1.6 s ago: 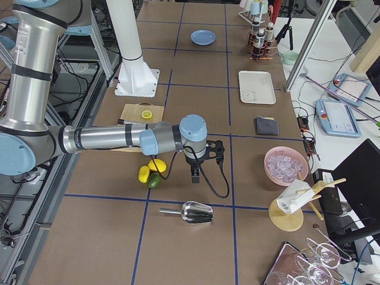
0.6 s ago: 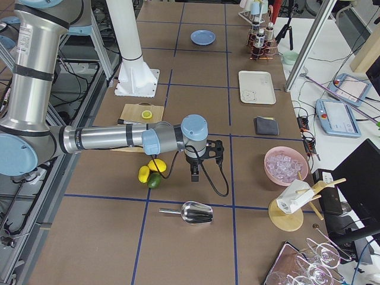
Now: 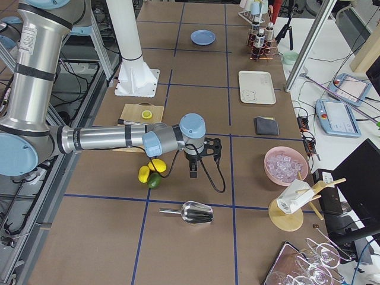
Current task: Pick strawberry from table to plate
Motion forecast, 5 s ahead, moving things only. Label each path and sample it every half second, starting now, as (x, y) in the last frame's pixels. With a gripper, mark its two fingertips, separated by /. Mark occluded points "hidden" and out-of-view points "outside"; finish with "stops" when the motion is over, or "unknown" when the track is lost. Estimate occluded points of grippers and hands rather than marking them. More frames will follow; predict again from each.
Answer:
blue plate: (203, 37) (203, 37) (203, 37) (203, 37) (202, 38) (201, 39) (200, 38) (200, 38) (198, 54) (195, 72) (198, 76)
robot's left gripper: outside (210, 7)/(205, 9) (207, 22)/(203, 24) (205, 28)/(202, 32) (204, 30)/(201, 34) (203, 33)/(203, 34) (201, 32)/(201, 32) (201, 33)/(201, 33) (197, 52)/(197, 52) (194, 69)/(194, 69) (198, 77)/(198, 77)

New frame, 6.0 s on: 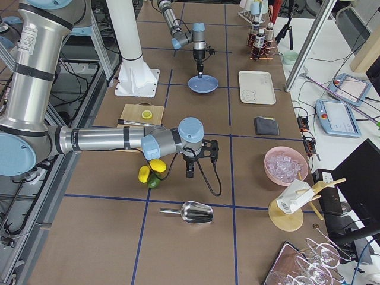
red strawberry: hidden hidden hidden hidden (194, 158) (194, 152) (194, 145) (194, 139) (197, 111) (201, 80) (202, 80)
robot's left gripper: (199, 78)/(200, 78) (199, 77)/(200, 77) (200, 70)/(201, 71) (201, 64)/(203, 64) (201, 64)/(203, 64) (201, 64)/(203, 64) (201, 63)/(203, 64) (201, 60)/(203, 60) (207, 41)/(207, 40) (212, 19)/(210, 20) (212, 5)/(209, 8)
robot's right gripper: (191, 154)/(190, 173) (191, 155)/(190, 174) (191, 152)/(190, 170) (191, 143)/(190, 158) (192, 145)/(190, 159) (193, 150)/(191, 163) (193, 157)/(192, 162) (194, 139)/(194, 144) (202, 104)/(200, 109) (201, 78)/(199, 82) (204, 77)/(202, 81)

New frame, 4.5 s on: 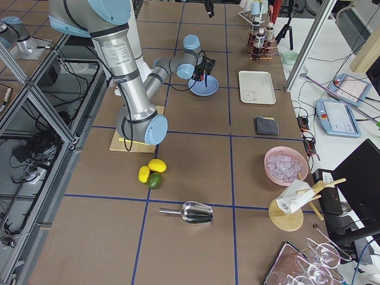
red strawberry: (201, 78) (202, 80) (202, 82) (202, 85) stops
robot's left gripper: (212, 17)/(210, 19) (212, 5)/(209, 7) (212, 4)/(209, 6) (213, 3)/(210, 6) (213, 4)/(210, 6) (213, 4)/(210, 6) (212, 4)/(210, 6) (213, 4)/(210, 7) (215, 1)/(211, 5) (210, 0)/(207, 4) outside/(201, 2)
robot's right gripper: (202, 77)/(200, 81) (204, 78)/(202, 81) (204, 83)/(202, 86) (203, 85)/(201, 89) (205, 80)/(199, 89) (207, 72)/(201, 82) (206, 71)/(199, 82) (209, 91)/(203, 104) (207, 127)/(204, 144) (198, 159)/(199, 179) (191, 165)/(194, 186)

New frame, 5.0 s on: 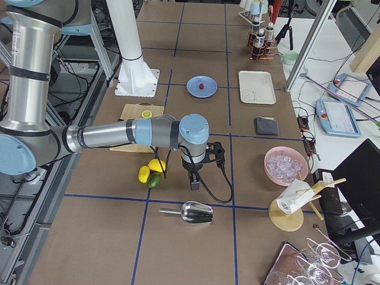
robot's left gripper: outside/(201, 3) outside/(201, 1) outside/(201, 0) outside/(200, 0) outside/(200, 2) outside/(201, 2) outside outside outside outside outside
robot's right gripper: (191, 165)/(194, 186) (189, 166)/(192, 187) (189, 164)/(190, 185) (187, 164)/(187, 185) (186, 163)/(186, 184) (186, 163)/(187, 184) (188, 163)/(189, 183) (190, 162)/(191, 183) (194, 159)/(195, 180) (197, 158)/(198, 177) (196, 161)/(197, 181)

